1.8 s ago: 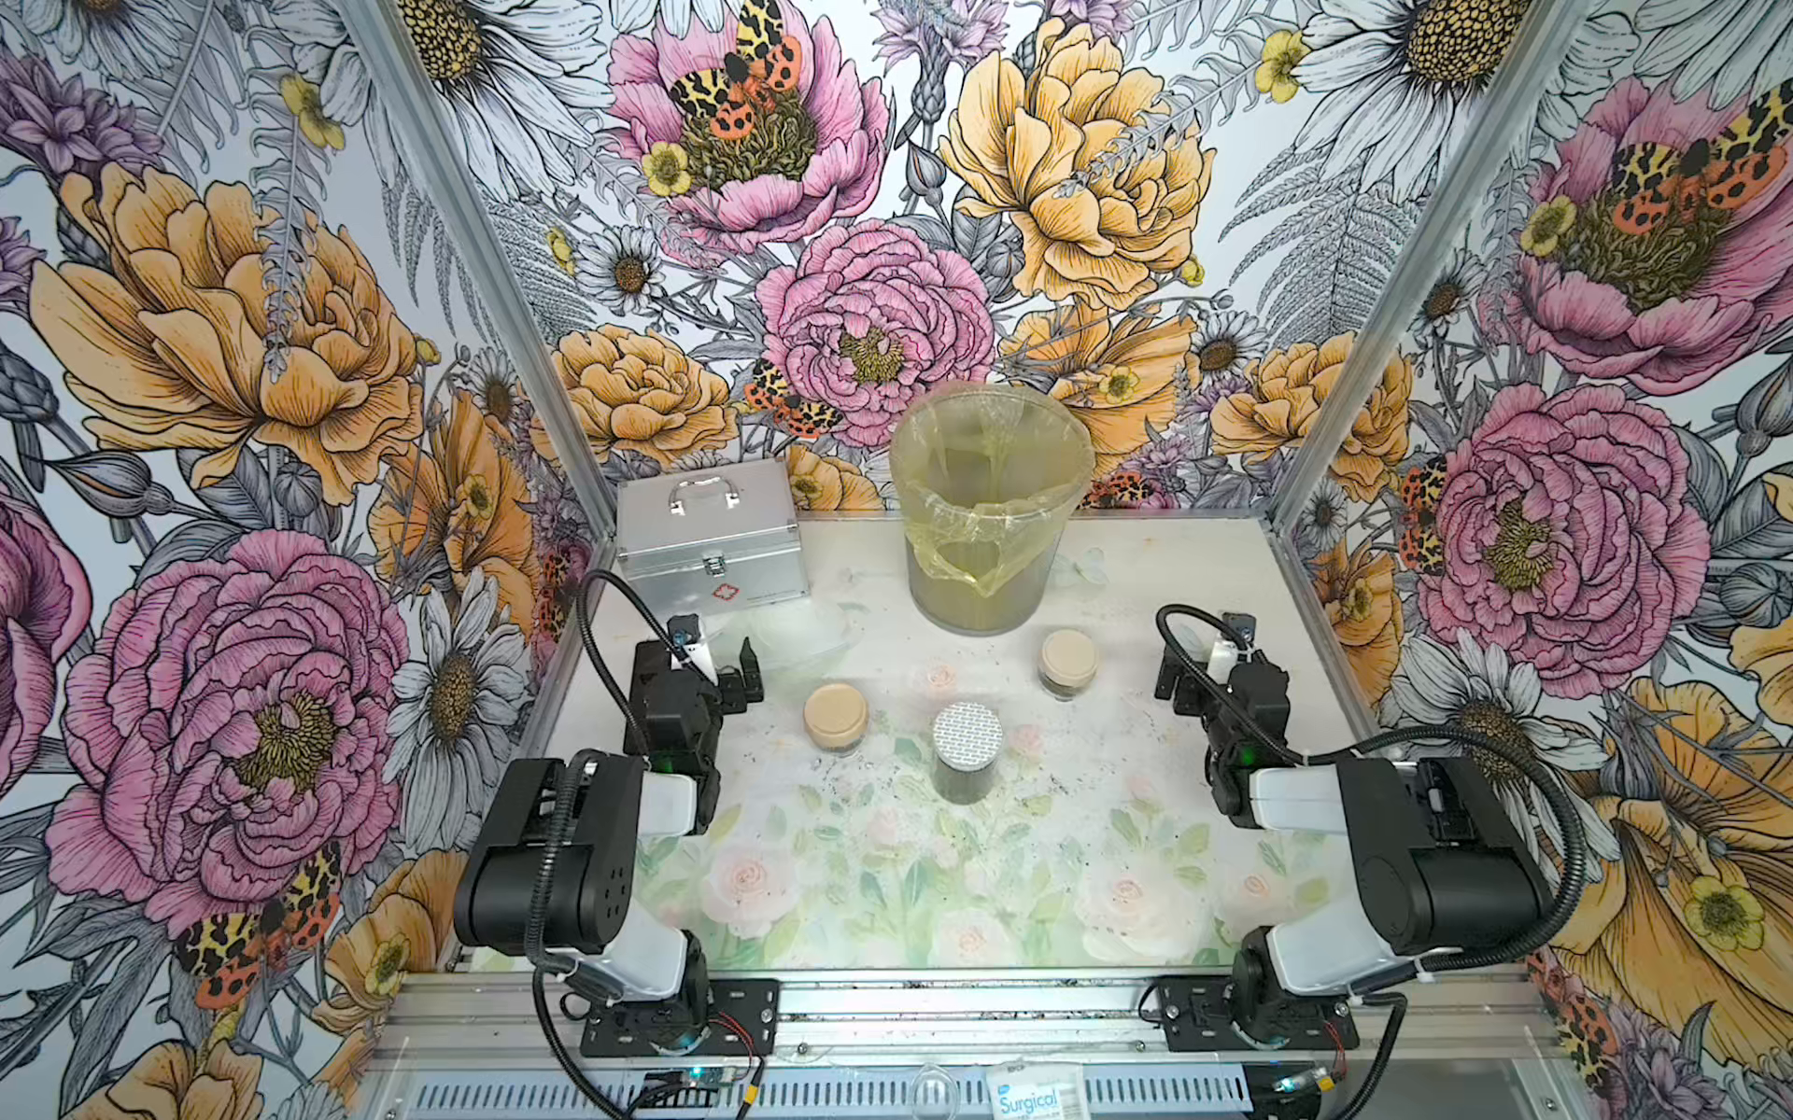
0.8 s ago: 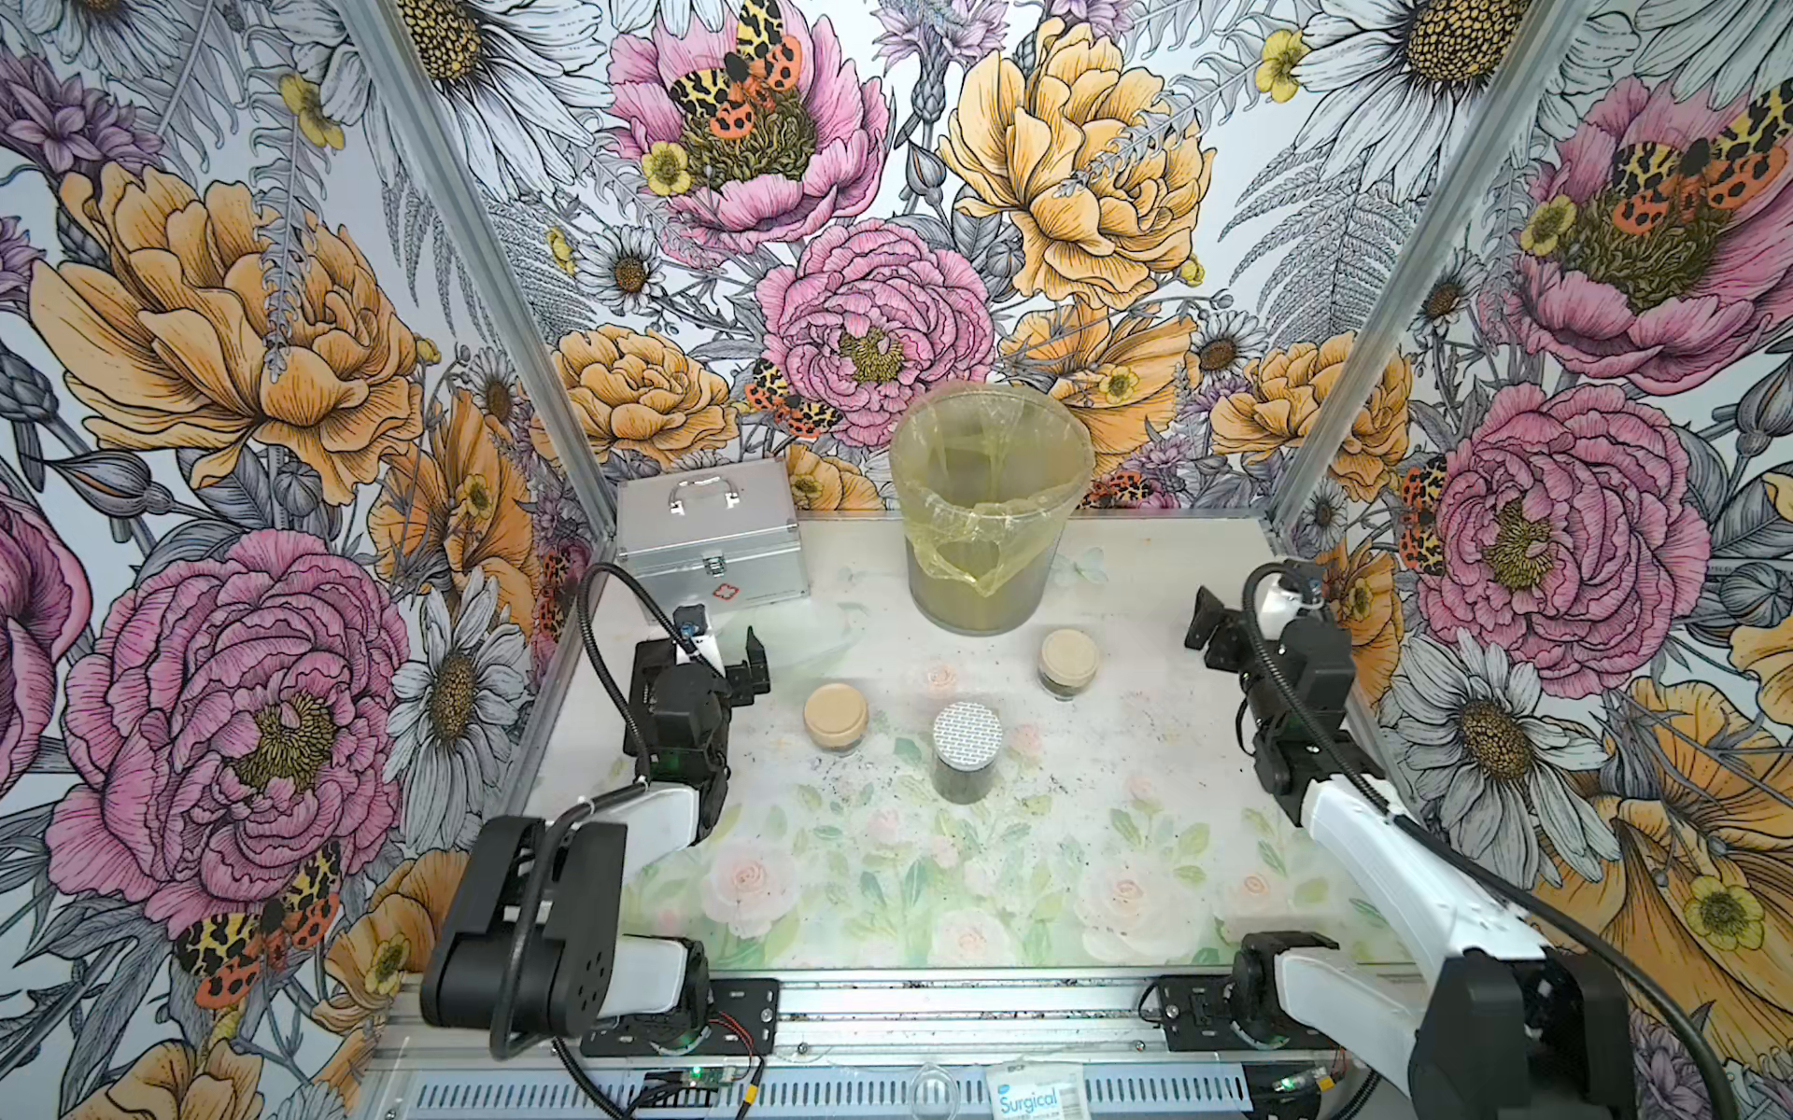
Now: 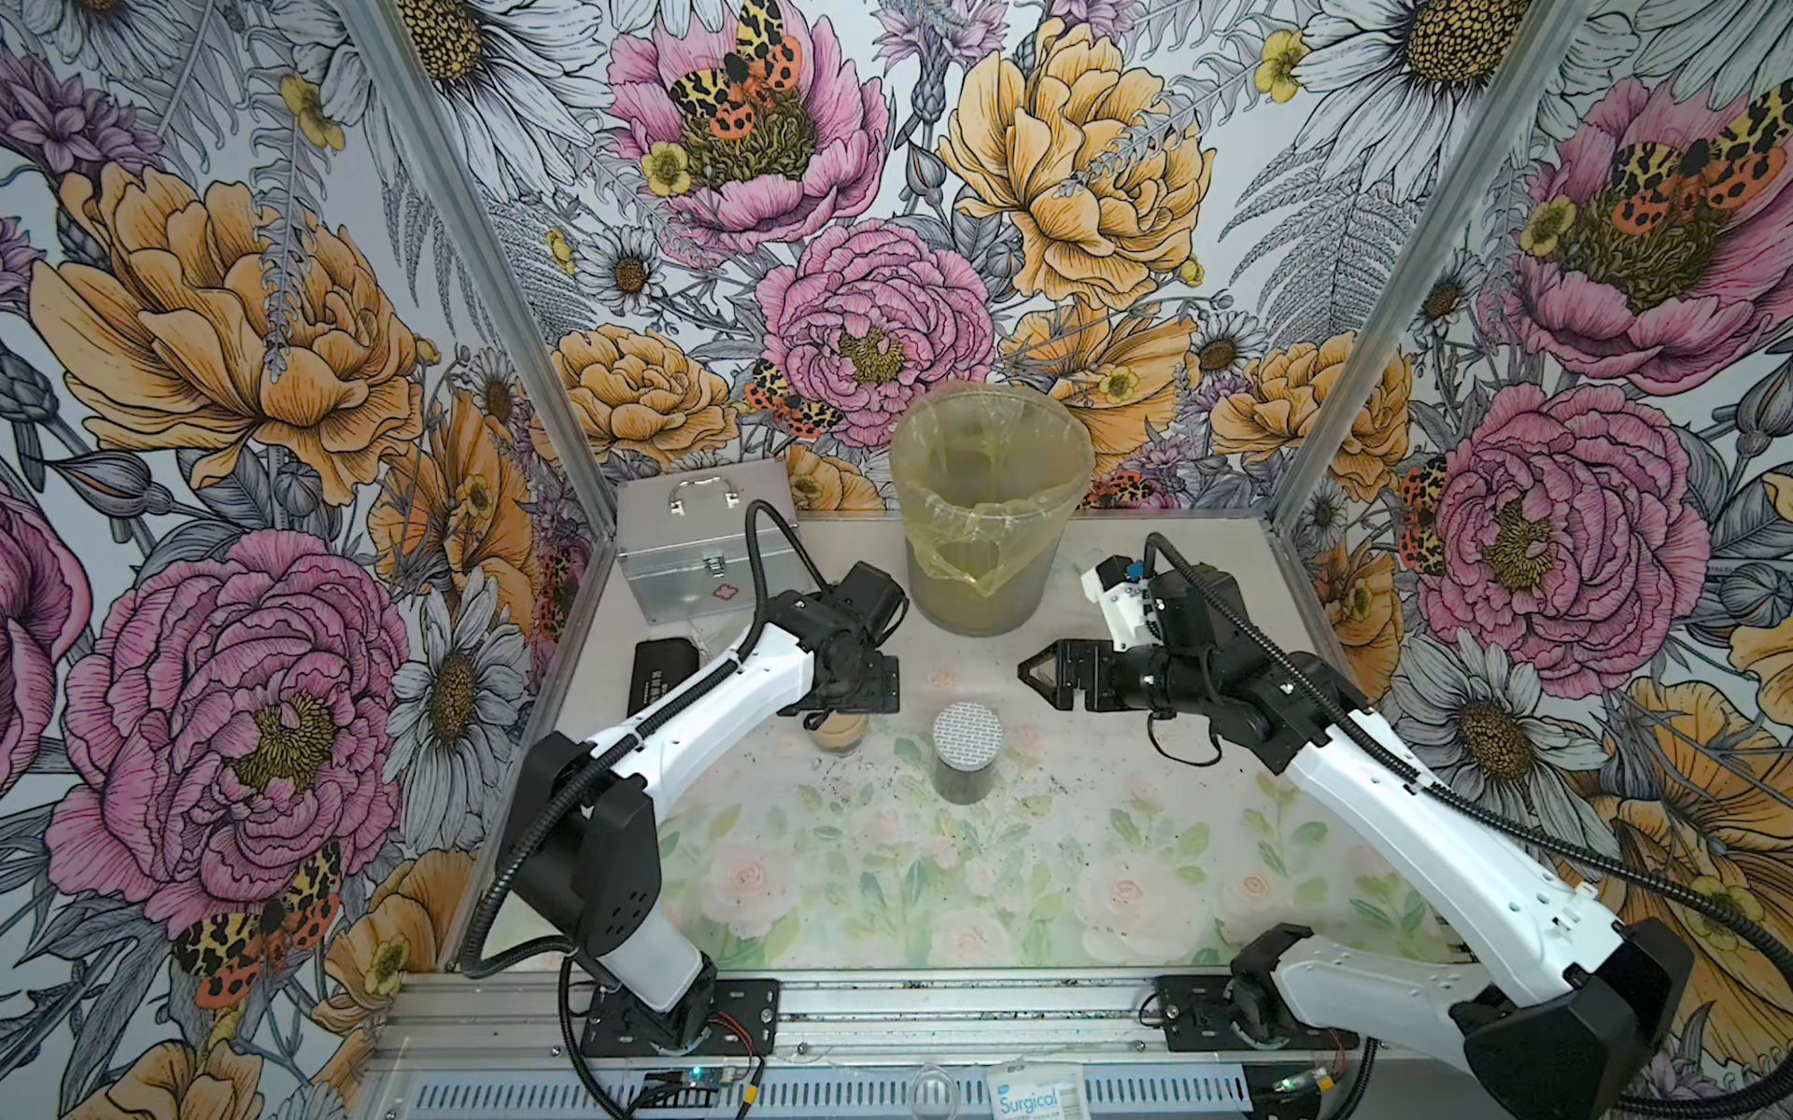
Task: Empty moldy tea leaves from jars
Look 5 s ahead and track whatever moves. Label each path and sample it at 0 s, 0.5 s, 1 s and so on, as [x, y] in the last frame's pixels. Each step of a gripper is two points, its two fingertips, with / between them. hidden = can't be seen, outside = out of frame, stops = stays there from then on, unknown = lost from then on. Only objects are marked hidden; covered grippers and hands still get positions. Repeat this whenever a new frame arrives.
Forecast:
glass jar with tea leaves: [838, 720] [853, 725] [863, 728] [863, 728] [863, 728] [863, 726] [867, 675] [897, 566] [959, 555] [975, 561] [990, 548]
beige jar lid: [838, 714] [851, 717] [860, 720] [860, 721] [860, 722] [860, 721] [859, 671] [876, 566] [927, 553] [942, 556] [954, 540]
robot's left gripper: [807, 699]/[880, 697] [796, 714]/[869, 714] [819, 696]/[890, 700] [828, 708]/[899, 719] [825, 718]/[895, 732] [837, 715]/[897, 725] [807, 684]/[868, 679] [854, 553]/[904, 530] [916, 543]/[956, 514] [935, 552]/[974, 523] [913, 506]/[953, 487]
robot's right gripper: [1022, 670]/[1078, 671] [1026, 675]/[1084, 677] [1017, 681]/[1076, 683] [1016, 677]/[1075, 679] [1015, 677]/[1074, 678] [1015, 676]/[1074, 677] [1020, 634]/[1081, 624] [970, 587]/[1021, 525] [949, 595]/[977, 503] stops

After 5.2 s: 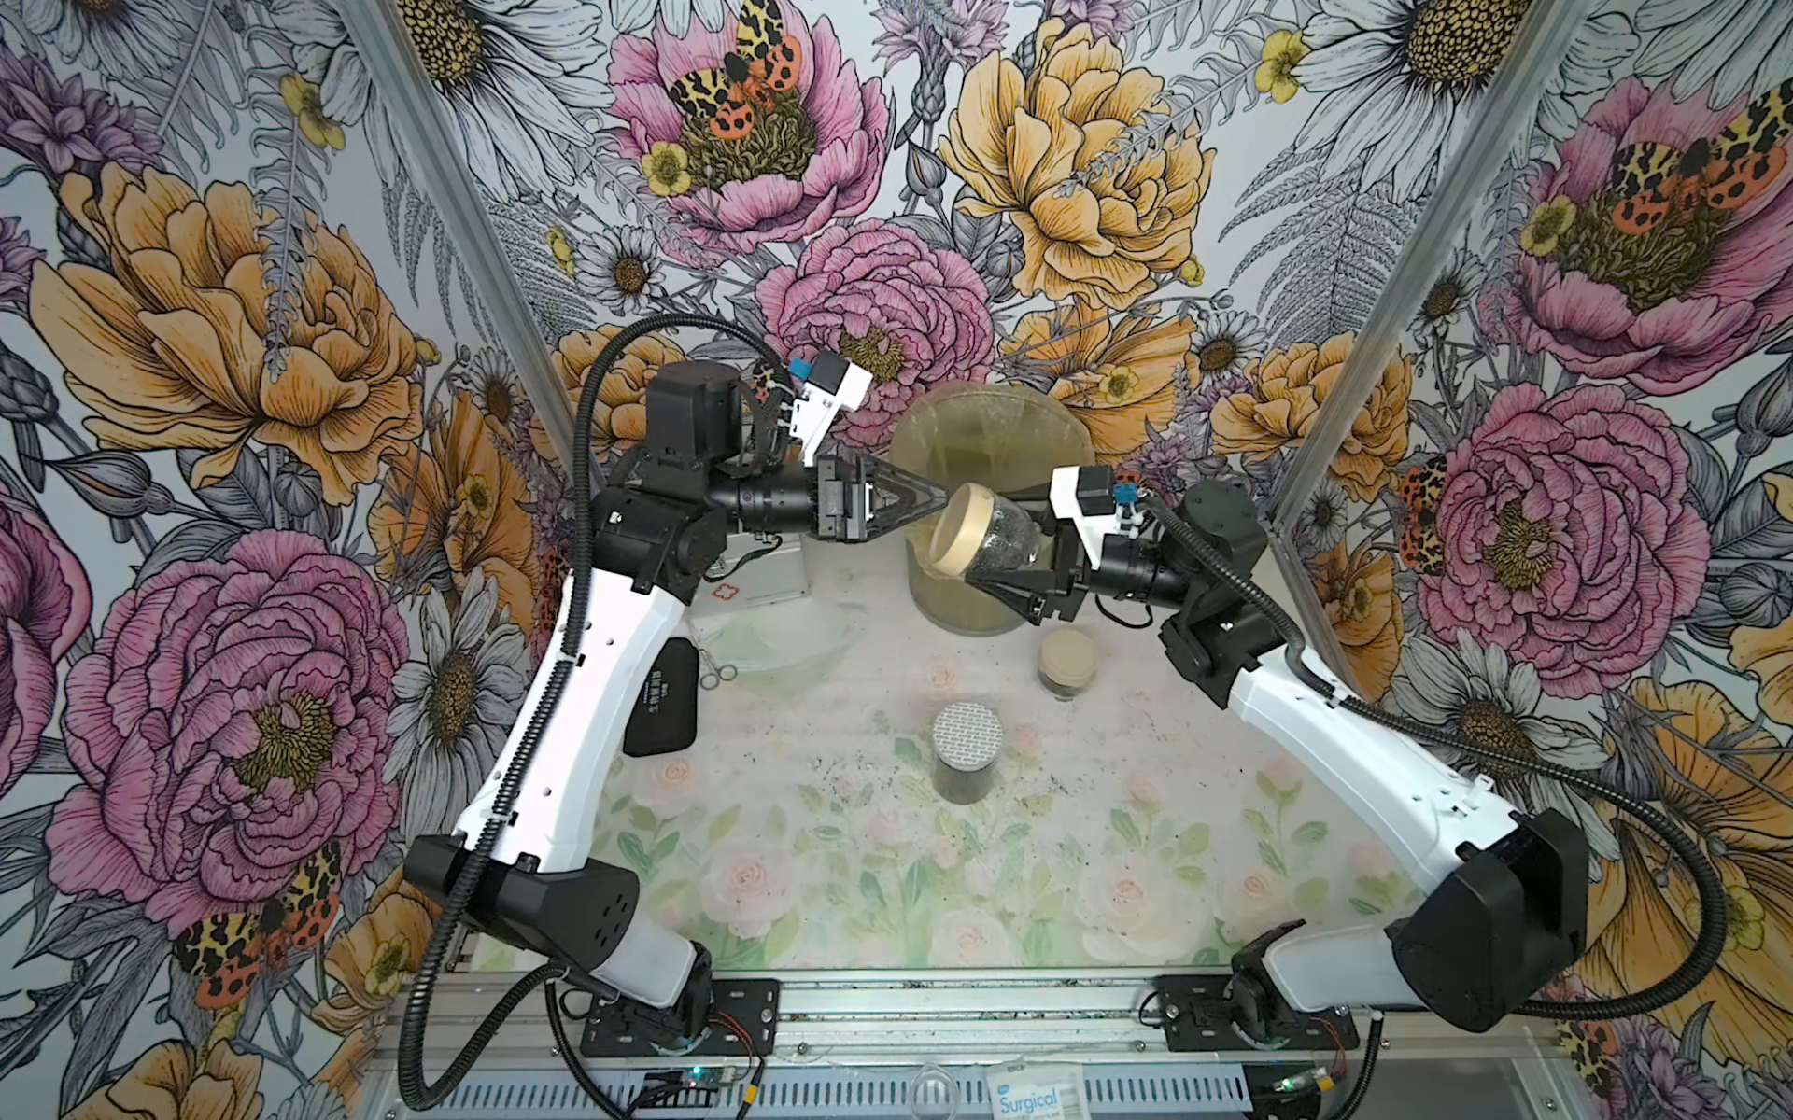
glass jar with tea leaves: [997, 538] [1005, 499] [1002, 497] [1011, 468] [1011, 468] [1005, 475] [997, 484] [986, 484] [983, 496] [1011, 477] [1039, 457]
beige jar lid: [961, 529] [971, 488] [967, 487] [977, 454] [975, 456] [972, 461] [969, 468] [952, 473] [913, 440] [881, 527] [850, 615]
robot's left gripper: [915, 497]/[944, 497] [950, 494]/[978, 521] [935, 466]/[962, 487] [980, 466]/[995, 473] [987, 451]/[996, 451] [985, 450]/[1015, 423] [956, 470]/[1000, 430] [935, 490]/[977, 435] [886, 455]/[931, 398] [792, 512]/[847, 464] [797, 620]/[858, 595]
robot's right gripper: [967, 572]/[981, 505] [970, 537]/[985, 474] [973, 532]/[987, 472] [977, 498]/[990, 435] [979, 499]/[990, 434] [976, 489]/[1002, 422] [957, 498]/[997, 432] [948, 501]/[989, 443] [959, 514]/[1002, 459] [1001, 466]/[1065, 420] [1005, 465]/[1070, 421]

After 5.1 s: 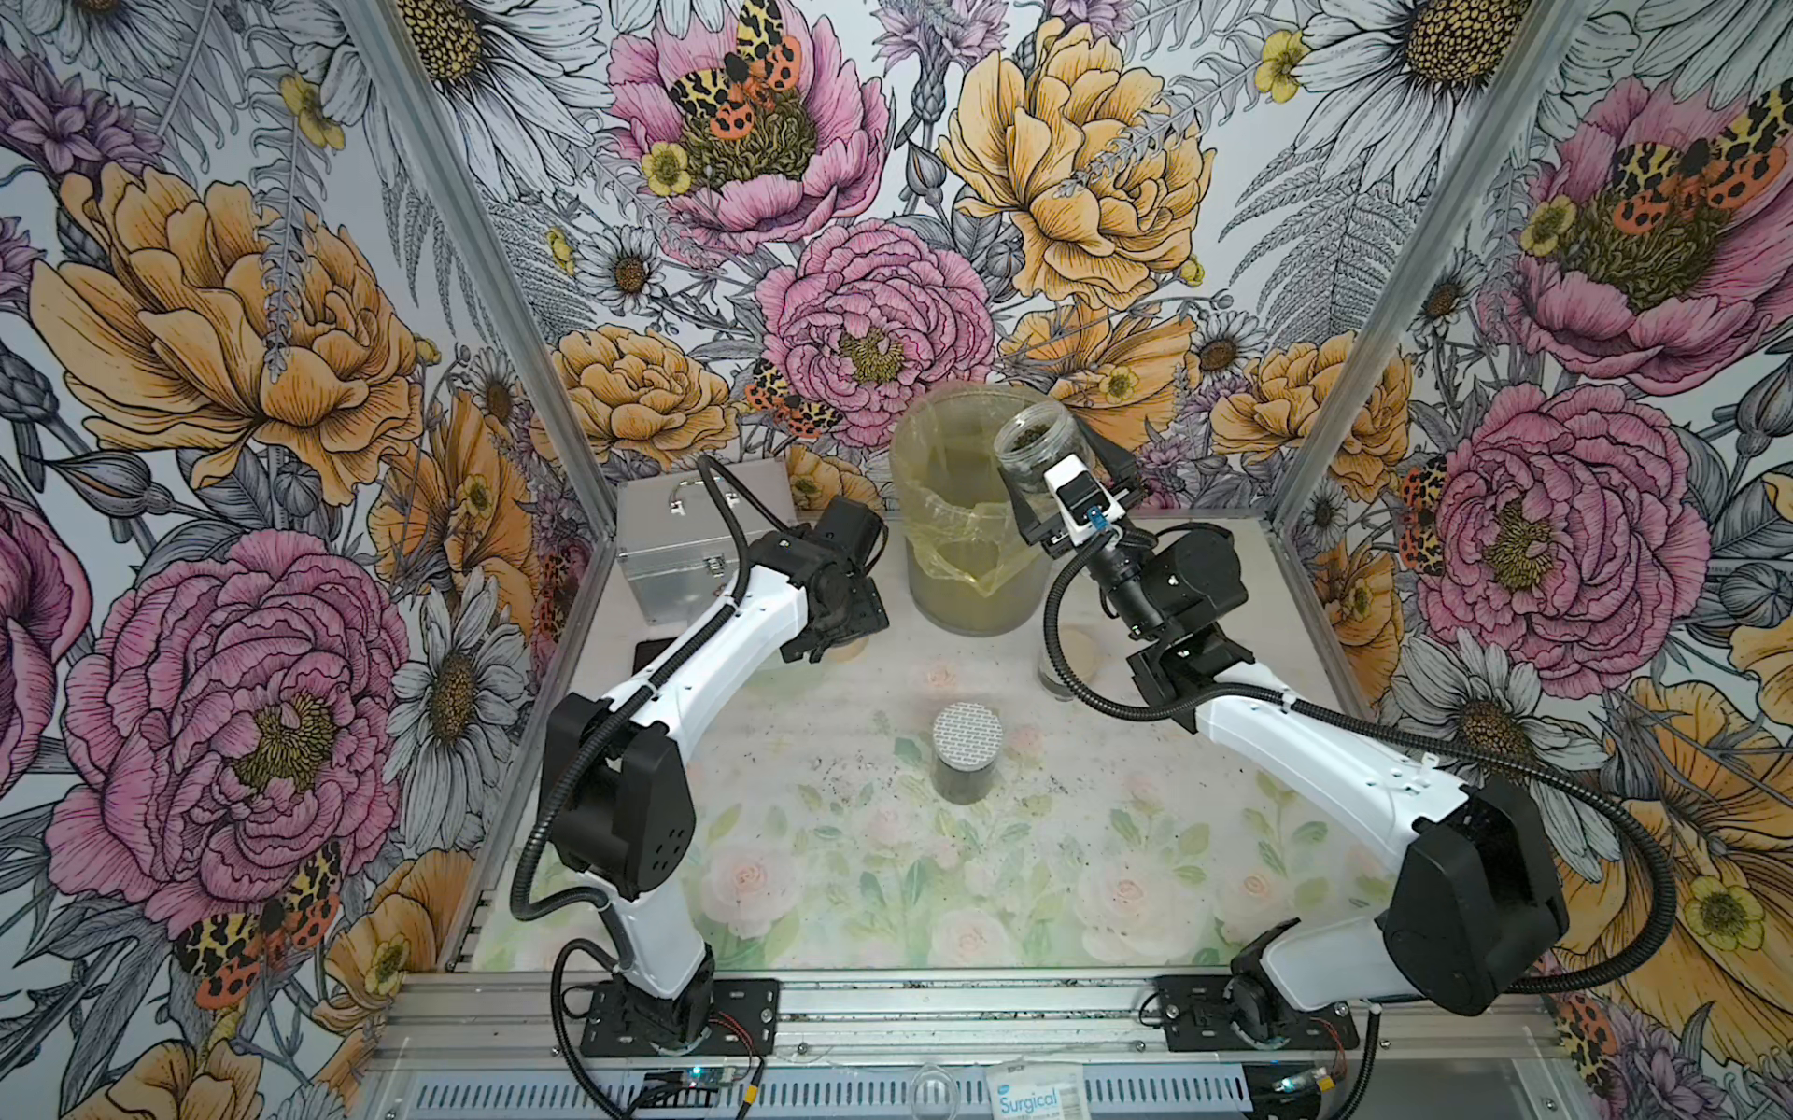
glass jar with tea leaves: [1045, 454] [1047, 454] [1049, 454] [1052, 452] [1063, 428] [1061, 418] [1041, 432] [1034, 413] [1021, 426] [1011, 456] [1013, 483]
beige jar lid: [843, 633] [851, 663] [858, 693] [863, 711] stops
robot's left gripper: [805, 642]/[865, 620] [827, 714]/[883, 701] [835, 711]/[892, 702] [830, 700]/[896, 690] [823, 620]/[895, 606] [848, 534]/[922, 521] [955, 417]/[1019, 405] [914, 431]/[986, 424] [901, 458]/[975, 452] [898, 474]/[971, 467] [898, 475]/[971, 467]
robot's right gripper: [1006, 465]/[1072, 420] [1012, 464]/[1078, 419] [1013, 465]/[1079, 420] [1011, 469]/[1076, 424] [1028, 432]/[1096, 393] [1028, 406]/[1091, 373] [1007, 424]/[1060, 395] [996, 415]/[1047, 405] [988, 430]/[1038, 430] [989, 468]/[1037, 475] [997, 507]/[1047, 505]

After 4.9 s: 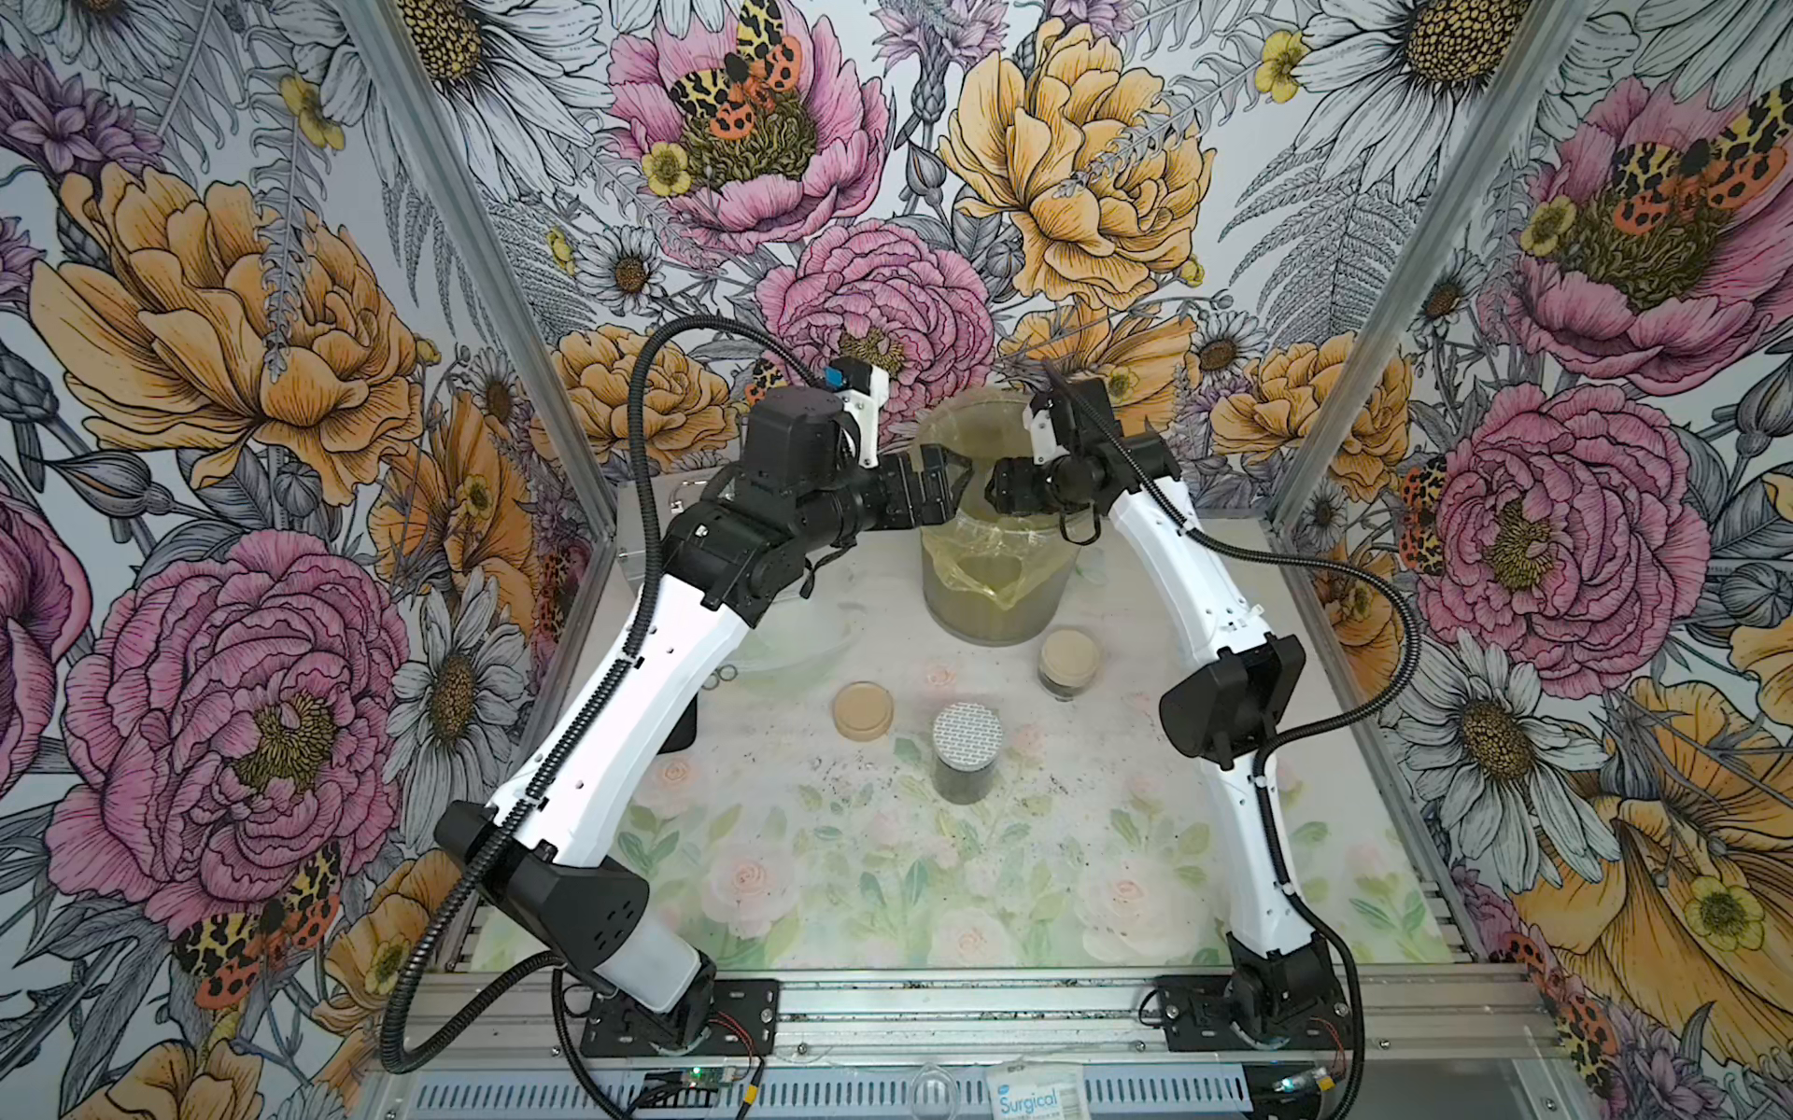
glass jar with tea leaves: [1011, 479] [1020, 501] [1023, 507] [1026, 493] [1034, 465] [1037, 454] [1042, 451] [1056, 437] [1062, 431] [1065, 427] [1076, 427]
robot's left gripper: [898, 474]/[971, 468] [899, 476]/[972, 467] [899, 477]/[971, 466] [876, 488]/[949, 475] [826, 518]/[901, 505] [784, 541]/[855, 519] [777, 545]/[844, 520] [780, 551]/[846, 524] [781, 567]/[847, 542] stops
robot's right gripper: [995, 492]/[1045, 493] [1004, 523]/[1055, 508] [1016, 527]/[1060, 495] [1009, 508]/[1053, 473] [1024, 464]/[1064, 418] [1040, 467]/[1055, 407] [1038, 464]/[1051, 403] [1065, 450]/[1069, 387] stops

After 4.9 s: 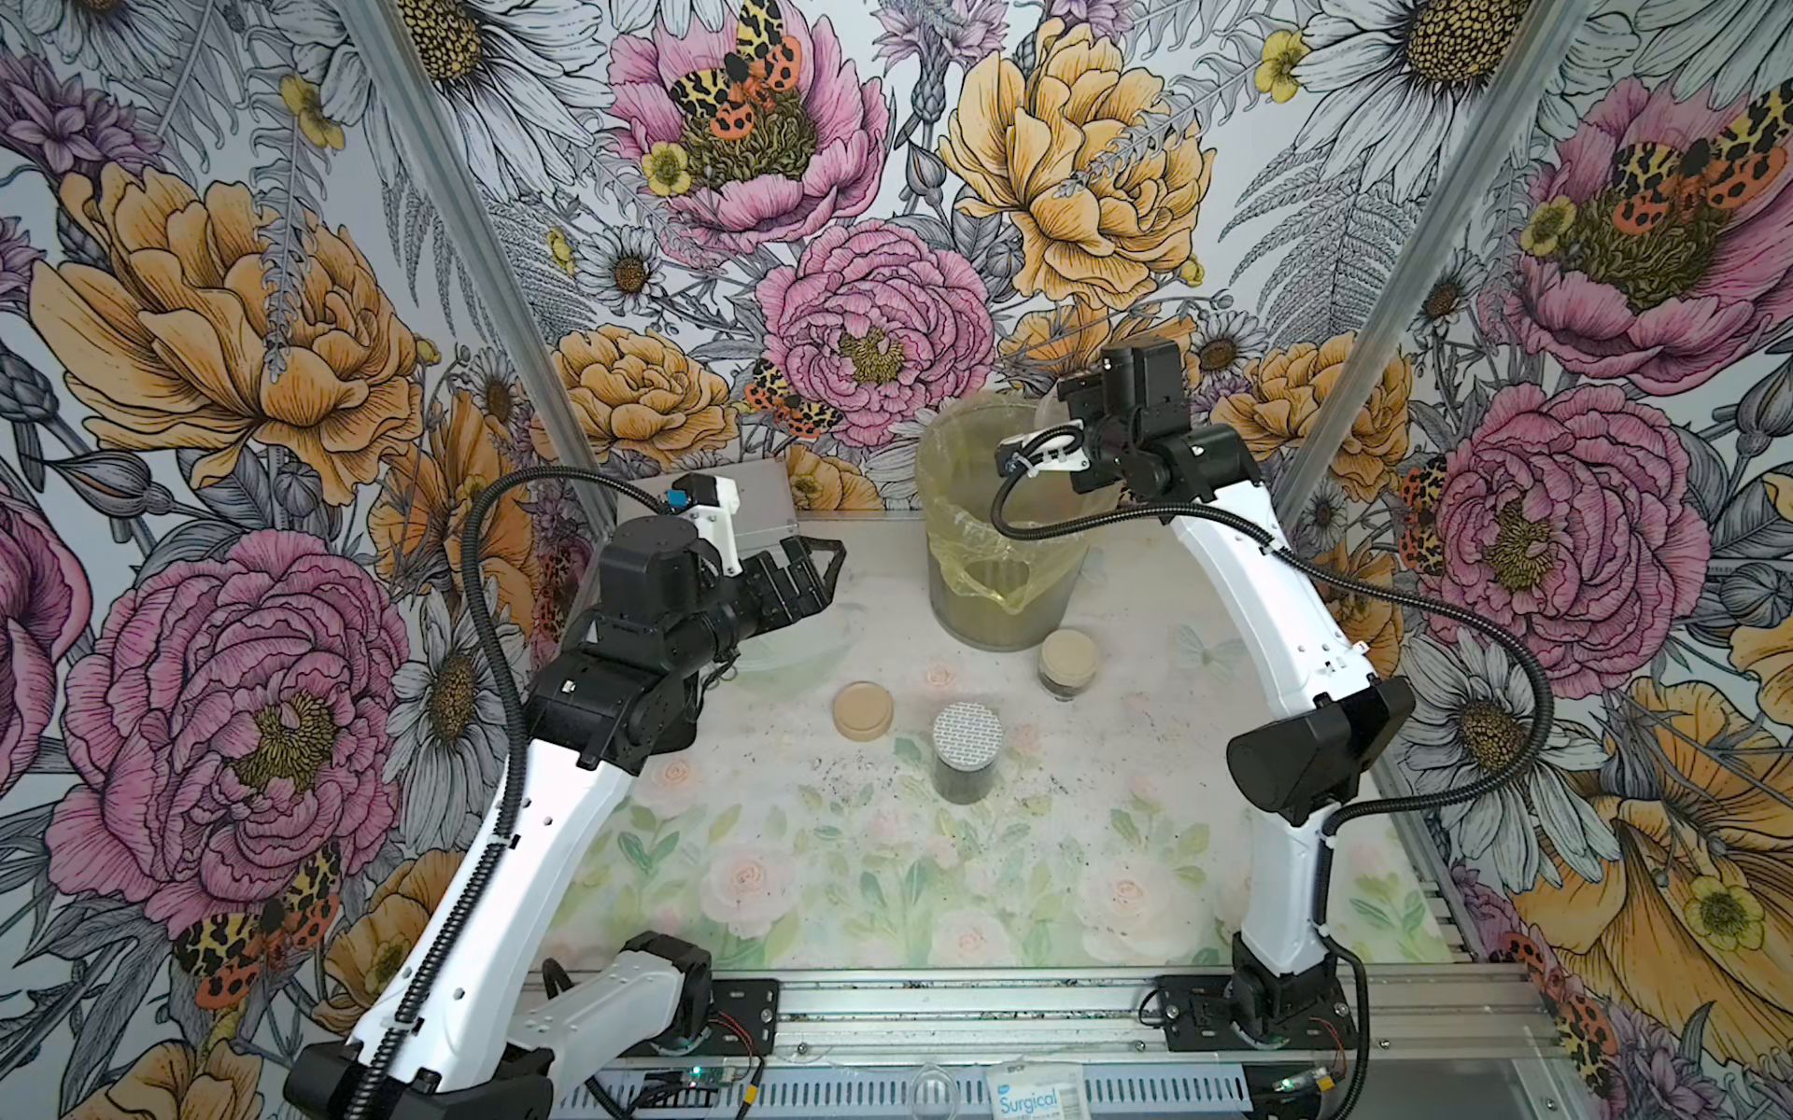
glass jar with tea leaves: [1079, 423] [1065, 442] [1056, 455] [1053, 459] [1052, 458] [1051, 457] [1051, 456] [1052, 455] [1053, 454] [1062, 440] [1046, 434]
robot's right gripper: [1078, 450]/[1068, 388] [1075, 475]/[1061, 416] [1066, 488]/[1047, 431] [1064, 492]/[1045, 435] [1052, 459]/[1045, 396] [1052, 467]/[1037, 407] [1052, 482]/[1031, 426] [1047, 486]/[1020, 433] [1068, 487]/[1036, 437] [1064, 462]/[1039, 406] [1046, 426]/[1042, 361]

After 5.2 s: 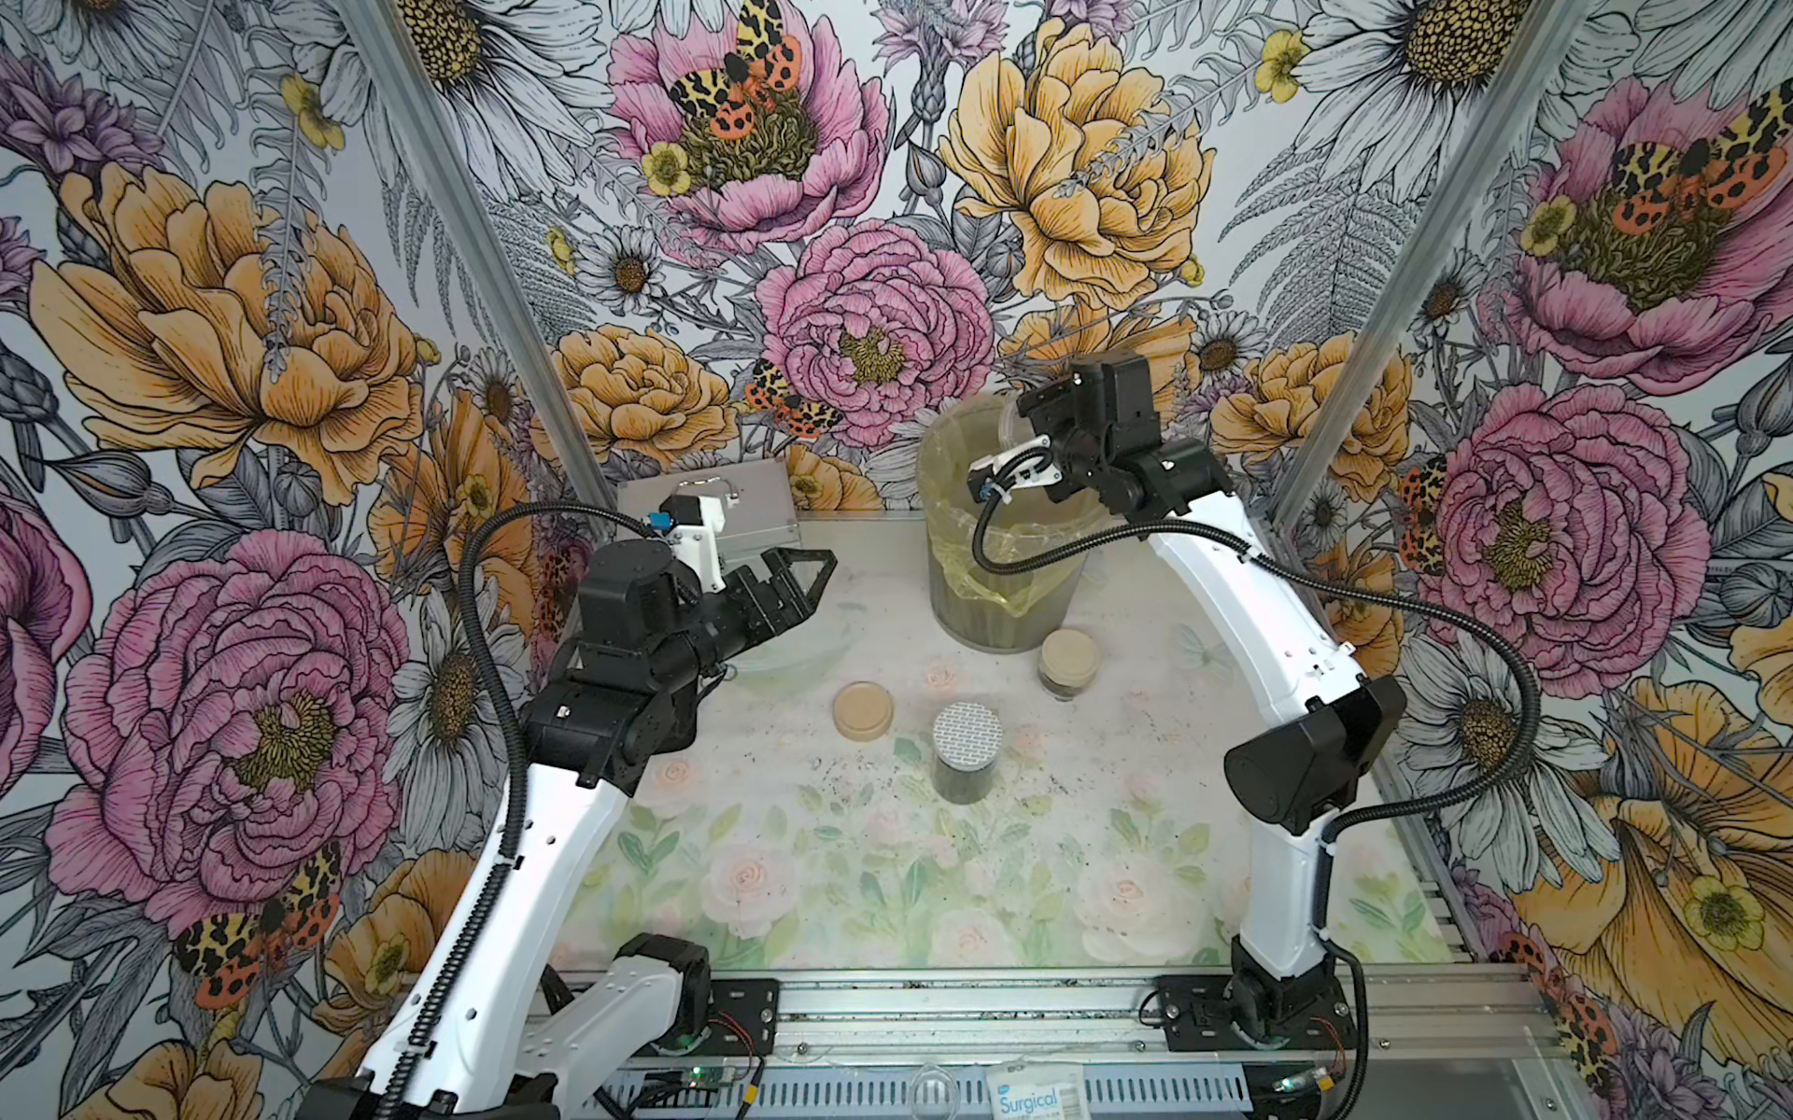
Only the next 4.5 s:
glass jar with tea leaves: [1039, 431] [1034, 462] [1034, 473] [1042, 448] [1052, 447] [1058, 458] [1062, 421] [1048, 384] [1043, 386] [1038, 440]
robot's left gripper: [781, 588]/[832, 559] [778, 589]/[829, 559] [781, 593]/[832, 564] [778, 592]/[828, 563] [778, 590]/[827, 559] [775, 592]/[824, 562] [816, 550]/[868, 528] [852, 515]/[907, 498] [847, 528]/[903, 508] [852, 531]/[908, 508]
robot's right gripper: [1049, 453]/[1029, 395] [1049, 485]/[1018, 435] [1051, 501]/[1017, 455] [1060, 472]/[1025, 425] [1077, 474]/[1042, 427] [1076, 489]/[1040, 443] [1054, 427]/[1045, 365] [1020, 423]/[1058, 364] [1010, 388]/[1071, 385] [1022, 413]/[1051, 466]

